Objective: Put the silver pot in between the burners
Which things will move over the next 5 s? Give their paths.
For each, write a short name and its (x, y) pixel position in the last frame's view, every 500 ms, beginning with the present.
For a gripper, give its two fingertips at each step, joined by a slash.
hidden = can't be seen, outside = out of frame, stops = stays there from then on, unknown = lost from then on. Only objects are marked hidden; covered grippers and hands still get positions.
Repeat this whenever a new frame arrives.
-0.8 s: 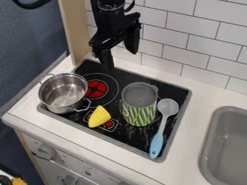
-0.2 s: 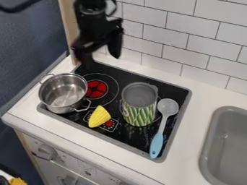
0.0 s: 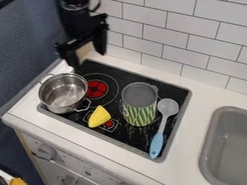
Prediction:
silver pot: (64, 93) (64, 93) (64, 93) (64, 93) (64, 92) (69, 84) (96, 63) (122, 63) (129, 70) (132, 74) (134, 76)
black robot gripper: (77, 70)/(103, 55) (31, 94)/(57, 77) (30, 110)/(56, 94) (39, 118)/(59, 105) (43, 113)/(54, 106) (50, 101)/(54, 98) (79, 81)/(82, 78) (107, 81)/(110, 78) (116, 89)/(118, 85) (119, 93)/(122, 89) (122, 95)/(124, 91)

